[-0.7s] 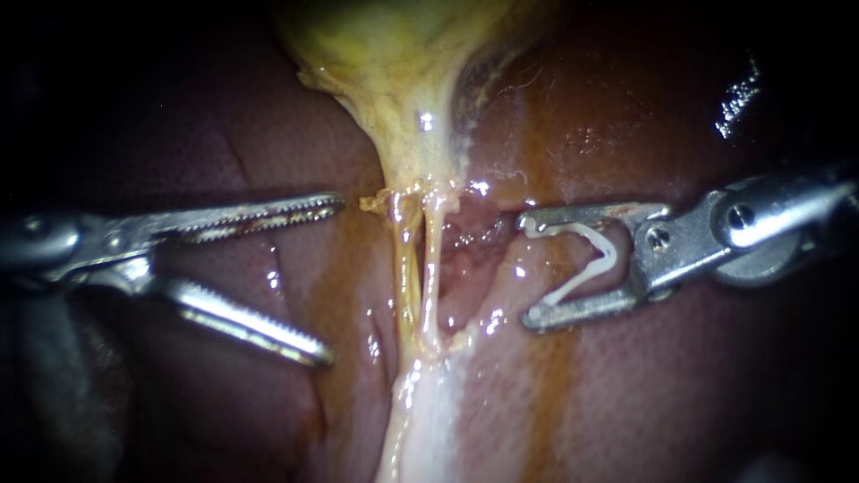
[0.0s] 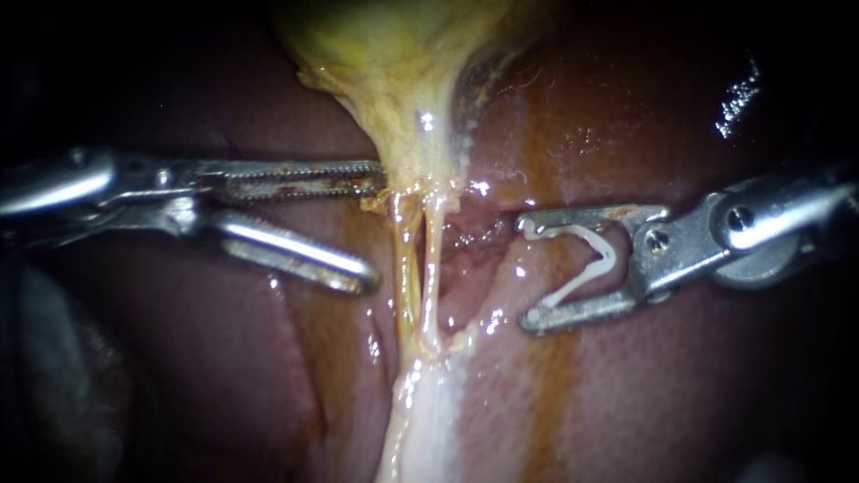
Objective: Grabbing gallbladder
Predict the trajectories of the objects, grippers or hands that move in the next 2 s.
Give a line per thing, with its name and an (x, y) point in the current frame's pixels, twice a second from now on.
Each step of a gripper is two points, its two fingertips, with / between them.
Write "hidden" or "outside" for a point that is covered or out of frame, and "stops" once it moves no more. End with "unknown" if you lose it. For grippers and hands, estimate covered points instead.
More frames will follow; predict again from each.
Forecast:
left gripper: (385, 177)/(374, 282) (393, 174)/(391, 237) (390, 194)/(392, 210) (365, 186)/(365, 200) (342, 160)/(341, 173)

